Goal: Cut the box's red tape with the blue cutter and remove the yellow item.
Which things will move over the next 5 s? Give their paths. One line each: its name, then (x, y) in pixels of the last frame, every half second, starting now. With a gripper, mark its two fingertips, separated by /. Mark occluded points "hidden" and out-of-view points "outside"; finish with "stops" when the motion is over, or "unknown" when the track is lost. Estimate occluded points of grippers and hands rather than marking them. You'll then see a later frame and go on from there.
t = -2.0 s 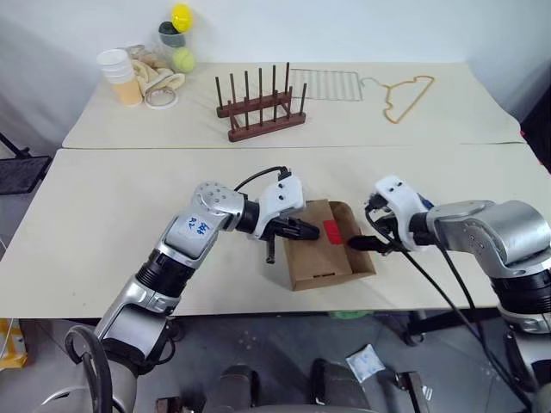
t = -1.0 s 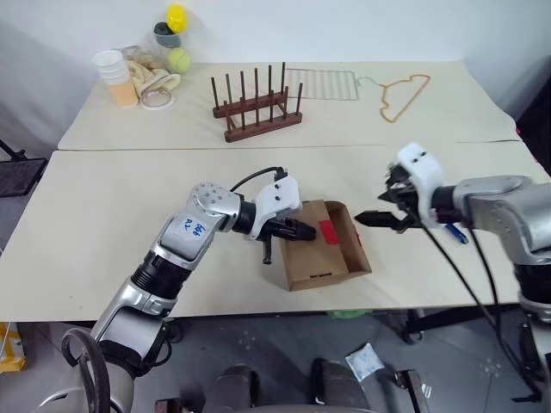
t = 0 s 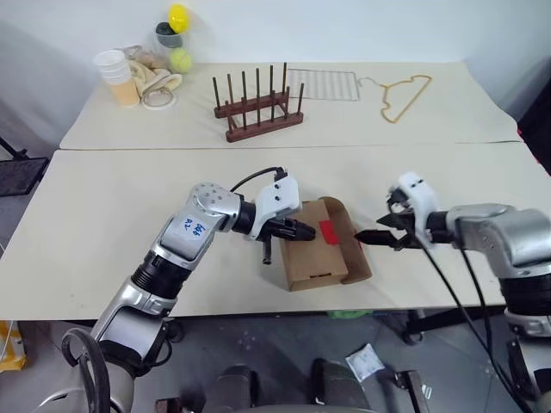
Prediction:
cardboard box with red tape: (323, 244) (322, 244) (319, 244) (319, 243) (360, 227) (386, 216) (391, 215) (388, 216) (385, 215) (383, 214) (388, 216)
left gripper: (316, 231)/(315, 236) (315, 231)/(314, 236) (312, 231)/(311, 236) (313, 231)/(312, 236) (346, 218)/(345, 224) (368, 205)/(368, 210) (359, 213)/(359, 218) (344, 218)/(344, 222) (353, 204)/(353, 208) (376, 201)/(376, 206) (377, 214)/(377, 220)
right gripper: (355, 235)/(355, 237) (343, 235)/(343, 237) (334, 237)/(334, 241) (335, 238)/(337, 242) (372, 218)/(373, 223) (398, 204)/(400, 207) (399, 196)/(403, 199) (392, 194)/(397, 198) (392, 191)/(396, 194) (390, 189)/(394, 193) (404, 193)/(409, 197)

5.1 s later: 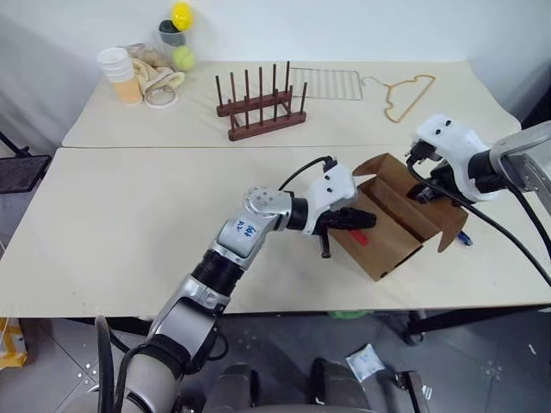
cardboard box with red tape: (389, 217) (387, 223) (383, 231) (372, 235) (360, 235) (355, 231) (366, 231) (364, 231) (371, 228) (377, 224) (382, 224)
yellow plush toy: hidden hidden (350, 242) (343, 244) (332, 247) (325, 248) (335, 248) (331, 248) (342, 242) (350, 235) (350, 237)
left gripper: (376, 217)/(375, 223) (360, 222)/(359, 228) (343, 228)/(343, 233) (325, 236)/(325, 241) (308, 245)/(307, 251) (232, 206)/(241, 244) (200, 212)/(208, 249) (327, 213)/(328, 250) (347, 209)/(346, 229) (361, 199)/(359, 211) (347, 213)/(344, 239)
right gripper: (408, 194)/(412, 198) (410, 203)/(414, 206) (411, 213)/(415, 216) (401, 221)/(405, 224) (385, 218)/(387, 222) (405, 155)/(384, 186) (406, 200)/(405, 262) (430, 203)/(422, 262) (432, 208)/(418, 266) (432, 205)/(415, 261) (423, 202)/(408, 256)

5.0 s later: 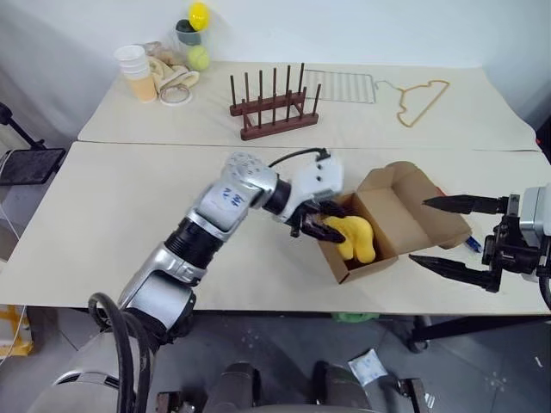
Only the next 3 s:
cardboard box with red tape: (382, 224) (393, 215) (387, 213) (372, 211) (342, 217) (337, 216) (333, 216)
yellow plush toy: (350, 237) (360, 231) (355, 231) (356, 196) (321, 148) (171, 191) (155, 220)
left gripper: (347, 213)/(344, 239) (363, 212)/(362, 237) (358, 227)/(356, 235) (354, 186)/(354, 193) (309, 138)/(314, 146) (158, 183)/(168, 192) (141, 198)/(163, 213)
right gripper: (423, 202)/(408, 256) (417, 212)/(405, 267) (415, 210)/(403, 266) (416, 207)/(402, 262) (404, 203)/(391, 258) (358, 199)/(349, 256) (345, 196)/(338, 253)

